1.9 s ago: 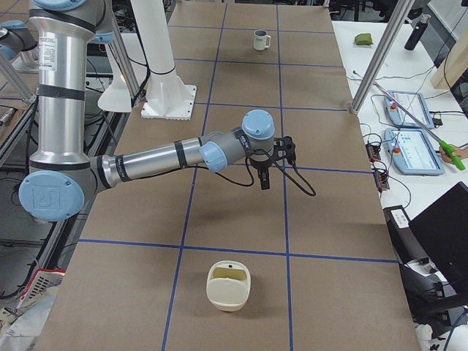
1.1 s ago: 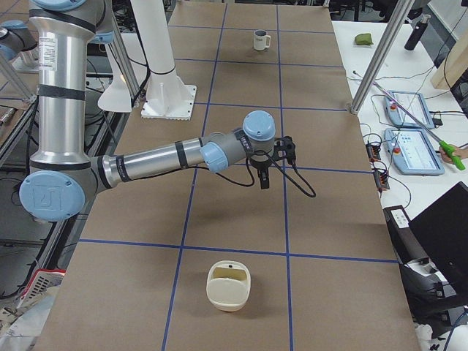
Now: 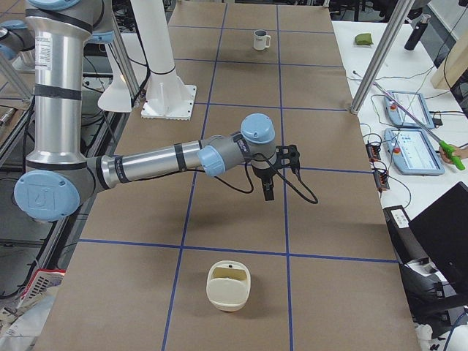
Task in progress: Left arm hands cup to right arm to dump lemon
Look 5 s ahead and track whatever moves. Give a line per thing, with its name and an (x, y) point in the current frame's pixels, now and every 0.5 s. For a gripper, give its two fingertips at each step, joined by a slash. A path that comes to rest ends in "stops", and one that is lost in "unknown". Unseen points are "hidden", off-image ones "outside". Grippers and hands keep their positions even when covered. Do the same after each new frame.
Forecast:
white mug: (261, 40) (261, 40) (261, 40) (261, 40) (261, 40) (261, 40) (264, 40) (269, 40) (280, 55) (288, 64) (289, 68)
robot's left gripper: outside/(265, 2) (262, 14)/(261, 20) (259, 19)/(258, 26) (258, 25)/(258, 32) (260, 29)/(259, 35) (259, 33)/(259, 38) (260, 36)/(260, 36) (272, 33)/(273, 33) (276, 47)/(276, 47) (284, 60)/(285, 60) (284, 61)/(285, 62)
robot's right gripper: (268, 176)/(270, 198) (267, 179)/(270, 201) (267, 181)/(269, 203) (267, 181)/(270, 203) (267, 181)/(269, 203) (267, 181)/(269, 203) (267, 182)/(269, 204) (268, 166)/(272, 187) (270, 139)/(274, 157) (266, 111)/(270, 128) (255, 95)/(259, 110)

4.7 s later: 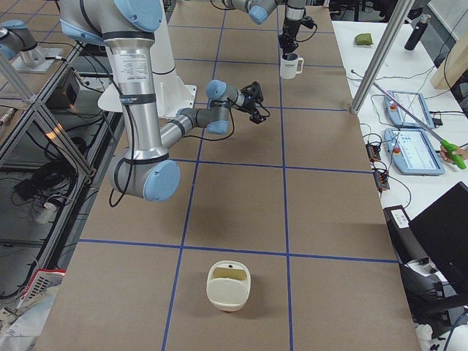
white mug: (290, 67) (289, 69) (282, 75) (275, 80) (271, 83) (268, 85) (266, 87) (265, 87) (264, 87) (266, 89) (271, 96)
robot's left gripper: (285, 61)/(285, 61) (282, 64)/(282, 64) (273, 71)/(274, 71) (268, 75)/(269, 76) (265, 77)/(266, 78) (263, 79)/(263, 79) (260, 81)/(260, 81) (258, 81)/(258, 82) (257, 81)/(258, 82) (260, 70)/(268, 76) (267, 58)/(279, 65)
robot's right gripper: (262, 105)/(266, 121) (254, 90)/(259, 104) (259, 84)/(263, 96) (262, 83)/(265, 95) (262, 84)/(266, 95) (262, 84)/(266, 95) (262, 84)/(266, 96) (262, 84)/(266, 96) (263, 85)/(266, 95) (263, 85)/(266, 96) (269, 93)/(273, 105)

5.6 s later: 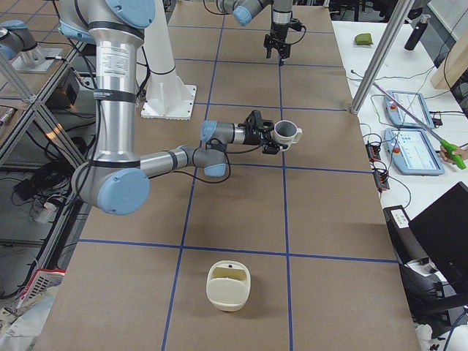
white mug: (286, 135) (276, 173) (262, 210) (249, 233) (238, 244) (227, 254) (235, 251) (248, 236) (265, 214) (281, 187) (298, 151)
yellow lemon: hidden (271, 176) hidden hidden hidden (223, 271) (229, 272) hidden hidden hidden hidden
robot's left gripper: (270, 60)/(281, 67) (271, 61)/(282, 68) (272, 61)/(283, 68) (272, 62)/(284, 69) (272, 62)/(284, 69) (275, 60)/(286, 67) (277, 59)/(288, 66) (277, 59)/(288, 66) (277, 59)/(289, 66) (280, 58)/(291, 65) (289, 56)/(298, 64)
robot's right gripper: (284, 130)/(288, 146) (275, 166)/(276, 188) (265, 204)/(260, 227) (255, 221)/(246, 237) (244, 238)/(234, 245) (236, 252)/(227, 249) (241, 251)/(232, 244) (248, 245)/(239, 235) (260, 221)/(250, 216) (298, 183)/(285, 191) (331, 140)/(323, 160)

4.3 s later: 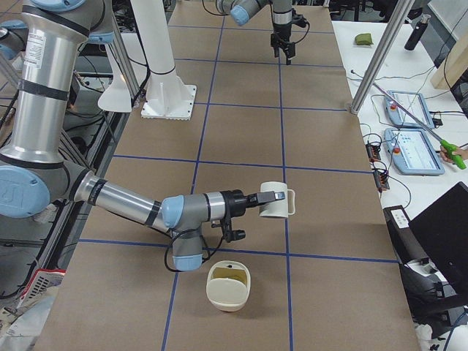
white mug: (275, 200) (291, 165) (308, 129) (305, 102) (288, 88) (279, 82) (277, 81) stops
robot's left gripper: (278, 59)/(289, 66) (286, 56)/(296, 64) (292, 54)/(301, 63) (287, 53)/(295, 62) (276, 58)/(281, 68) (271, 63)/(276, 73) (273, 65)/(277, 73) (273, 67)/(277, 74) (272, 69)/(275, 75) stops
robot's right gripper: (282, 198)/(270, 201) (322, 157)/(311, 174) (326, 121)/(325, 141) (300, 95)/(300, 110) (285, 84)/(285, 96) (279, 81)/(279, 91) stops

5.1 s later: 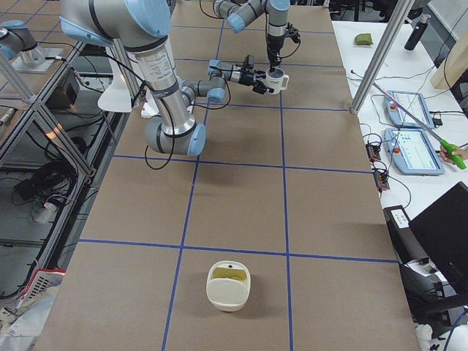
white mug: (276, 81) (274, 71) (273, 61) (266, 49) (257, 37) stops
robot's left gripper: (273, 72)/(273, 72) (276, 66)/(277, 67) (275, 52)/(275, 53) (265, 41)/(265, 41) (258, 30)/(258, 30) (255, 29)/(255, 29) (255, 29)/(255, 29) (257, 29)/(257, 30) (266, 10)/(265, 16) outside/(269, 3) outside/(272, 1)
robot's right gripper: (274, 80)/(275, 92) (270, 88)/(270, 99) (273, 96)/(274, 108) (285, 108)/(289, 121) (292, 131)/(298, 148) (279, 166)/(286, 186) (263, 186)/(270, 207) (261, 185)/(268, 206) (261, 184)/(267, 206) (263, 193)/(266, 216) (264, 195)/(267, 219)

